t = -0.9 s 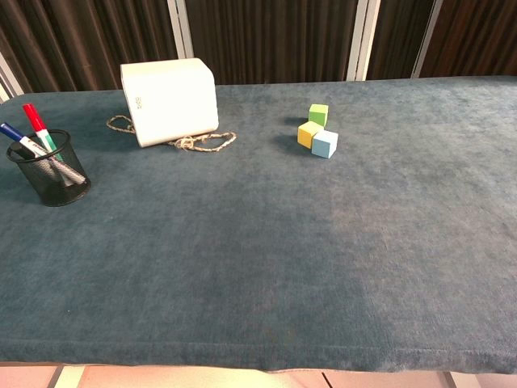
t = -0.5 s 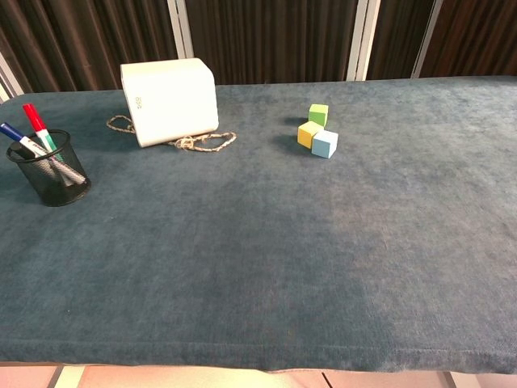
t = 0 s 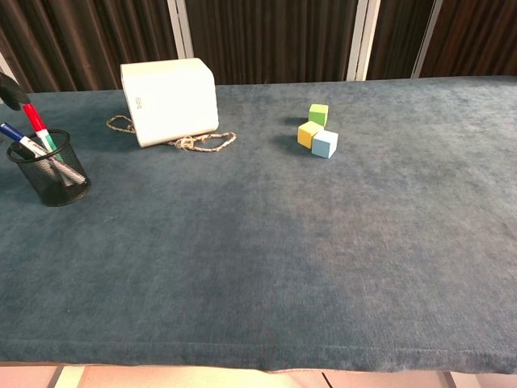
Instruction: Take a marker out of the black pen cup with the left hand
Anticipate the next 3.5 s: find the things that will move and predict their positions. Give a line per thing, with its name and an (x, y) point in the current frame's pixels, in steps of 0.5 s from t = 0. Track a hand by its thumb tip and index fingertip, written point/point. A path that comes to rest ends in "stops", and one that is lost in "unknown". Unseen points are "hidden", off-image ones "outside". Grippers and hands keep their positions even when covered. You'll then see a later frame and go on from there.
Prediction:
white marker with black cap: (46, 163) (46, 163) (46, 163) (43, 161) (38, 139) (74, 89) (180, 130) (188, 148)
marker with red cap: (48, 144) (50, 144) (49, 144) (47, 146) (41, 152) stops
left robot hand: (1, 141)/(27, 106) (19, 149)/(32, 125) (25, 154)/(33, 139) (23, 149)/(29, 142) (18, 118)/(24, 114) (48, 56)/(55, 61) (174, 108)/(180, 88) (187, 138)/(206, 63)

